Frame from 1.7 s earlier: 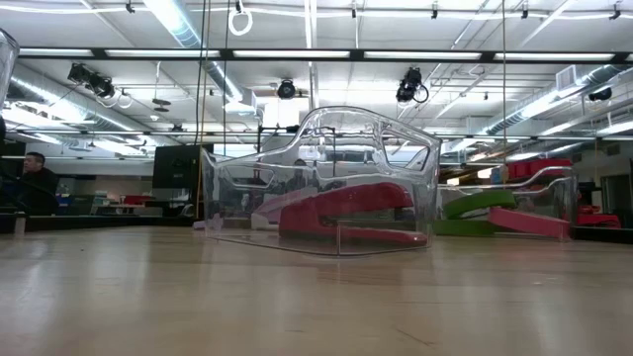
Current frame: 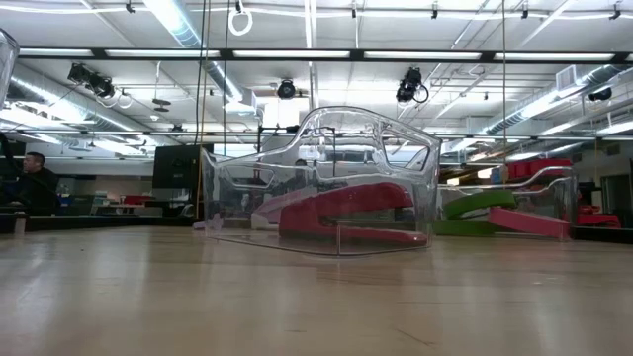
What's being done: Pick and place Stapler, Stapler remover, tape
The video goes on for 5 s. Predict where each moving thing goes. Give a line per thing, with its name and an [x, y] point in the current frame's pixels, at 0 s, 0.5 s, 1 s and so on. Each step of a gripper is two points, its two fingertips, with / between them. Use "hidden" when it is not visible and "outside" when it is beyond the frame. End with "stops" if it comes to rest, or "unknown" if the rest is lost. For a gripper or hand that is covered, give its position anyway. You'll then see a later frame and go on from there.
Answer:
robot's left gripper: outside outside outside outside outside outside [143, 31]/[106, 11] [220, 52]/[219, 43] [225, 78]/[231, 71] [228, 117]/[231, 114] [231, 131]/[236, 128]

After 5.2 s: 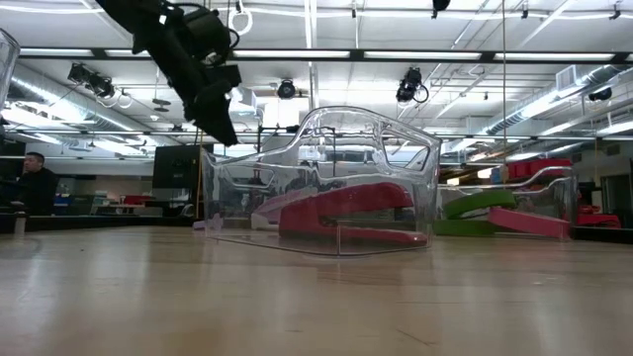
robot's left gripper: [230, 142]/[235, 140] [229, 143]/[235, 141] [234, 139]/[240, 137] [234, 139]/[240, 137] [236, 138]/[241, 136] [238, 135]/[243, 135] [239, 134]/[244, 133] [233, 140]/[238, 139] [220, 178]/[222, 180] [214, 198]/[217, 201] [218, 198]/[224, 200]
robot's right gripper: outside outside [418, 3]/[418, 3] [452, 56]/[452, 56] [465, 52]/[465, 52] [485, 61]/[485, 61] [486, 86]/[486, 86] stops

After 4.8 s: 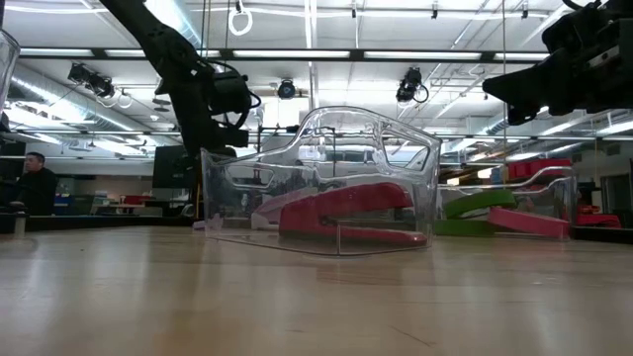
robot's left gripper: [216, 197]/[221, 200] [221, 199]/[226, 200] [224, 198]/[228, 199] [248, 144]/[252, 144] [232, 142]/[245, 137] [220, 175]/[229, 178] [211, 189]/[228, 195] [227, 196]/[241, 211] [224, 197]/[240, 213] [206, 203]/[219, 218] [213, 209]/[226, 222]

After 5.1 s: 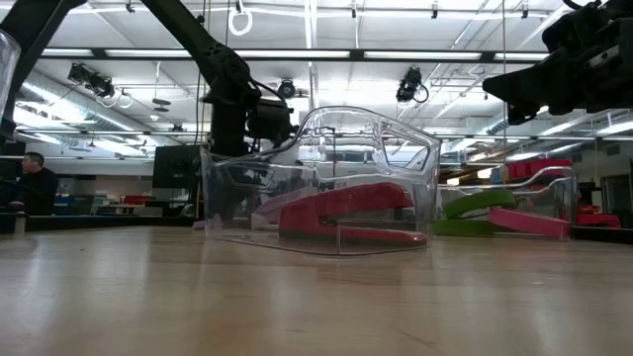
small lilac stapler: [209, 223] [209, 223] [210, 223] [210, 223] [211, 224] [212, 224] [213, 224] [214, 222] [219, 202] [230, 168] [246, 141]
robot's left gripper: [213, 209]/[225, 223] [210, 208]/[221, 222] [214, 211]/[222, 221] [215, 212]/[222, 220] [216, 214]/[221, 219] [217, 215]/[219, 218] [218, 216]/[218, 217] [218, 216]/[218, 216] [218, 196]/[218, 196] [231, 159]/[231, 159] [255, 129]/[255, 129]

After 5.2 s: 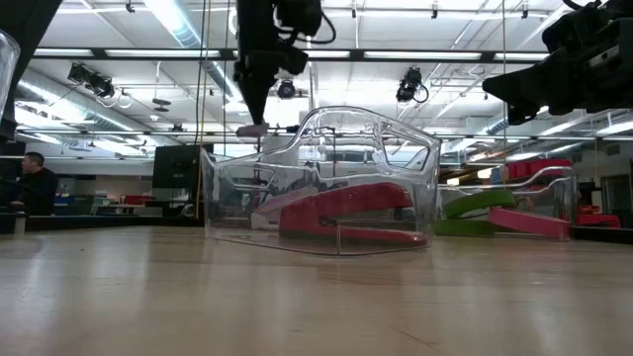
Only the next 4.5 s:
small lilac stapler: [252, 131] [208, 98] [125, 79] hidden hidden hidden hidden hidden hidden hidden
robot's left gripper: [255, 121]/[255, 121] [216, 80]/[216, 80] [120, 60]/[120, 60] [11, 42]/[10, 42] outside outside outside outside [94, 53]/[41, 25] [233, 96]/[220, 89]

